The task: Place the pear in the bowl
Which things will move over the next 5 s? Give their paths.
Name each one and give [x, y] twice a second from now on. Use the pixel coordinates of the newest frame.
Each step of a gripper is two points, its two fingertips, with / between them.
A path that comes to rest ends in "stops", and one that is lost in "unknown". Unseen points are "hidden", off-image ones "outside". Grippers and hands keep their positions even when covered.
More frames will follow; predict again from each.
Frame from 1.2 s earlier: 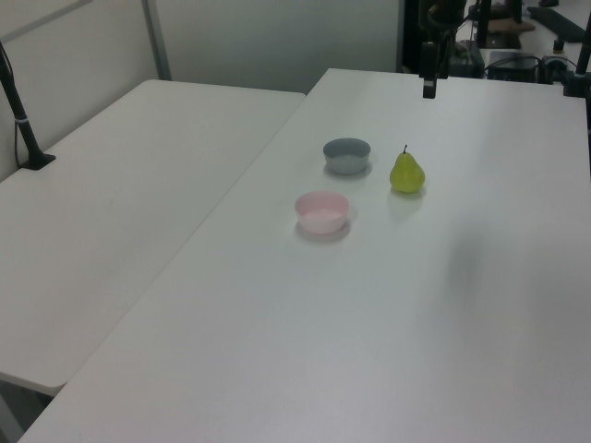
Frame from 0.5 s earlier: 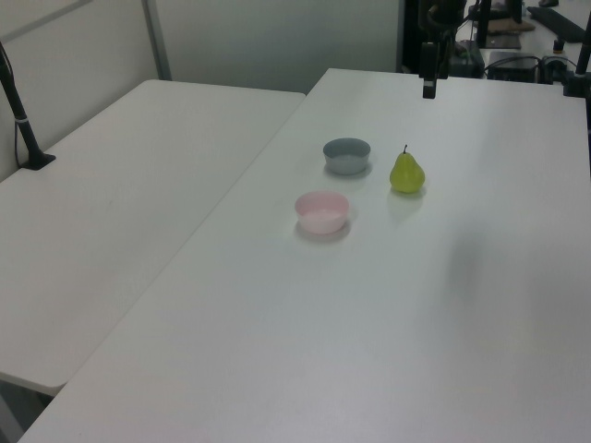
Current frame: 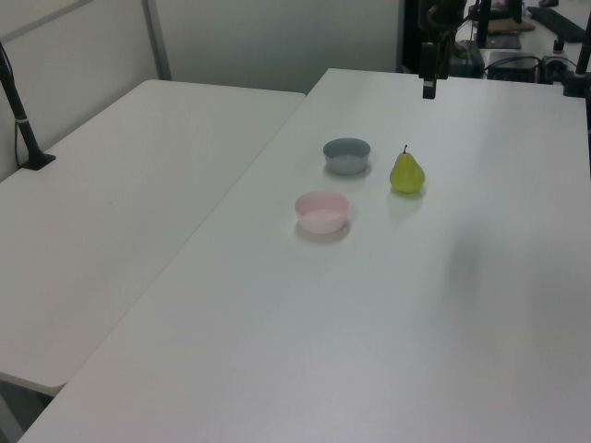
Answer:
gripper: [441, 80]/[429, 98] [441, 78]/[431, 95] [441, 69]/[433, 86] [428, 93]/[424, 110] [419, 131]/[416, 148] [415, 149]/[412, 167] [406, 162]/[404, 179] [405, 164]/[404, 176] [405, 163]/[404, 175] [405, 160]/[404, 171] [405, 155]/[404, 165]

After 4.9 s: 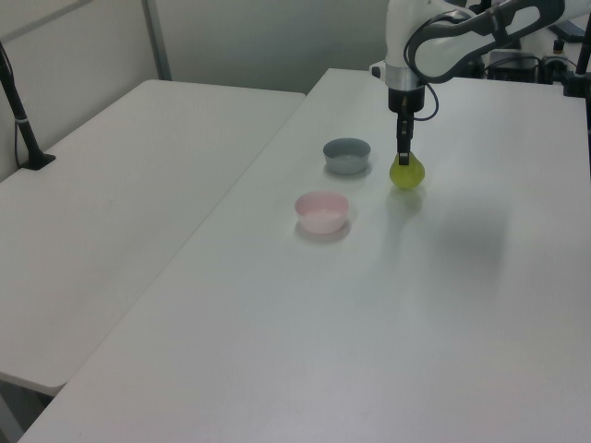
green pear: [407, 171] [402, 163] [382, 146] [362, 157] [338, 169] [325, 187] [318, 196] [318, 203] stops
gripper: [405, 155]/[404, 165] [400, 147]/[399, 157] [380, 126]/[376, 136] [363, 139]/[358, 149] [339, 153]/[334, 163] [329, 170]/[324, 181] [322, 182]/[317, 192] [323, 172]/[313, 193] [368, 128]/[358, 149] [430, 66]/[420, 86] [437, 61]/[427, 81]

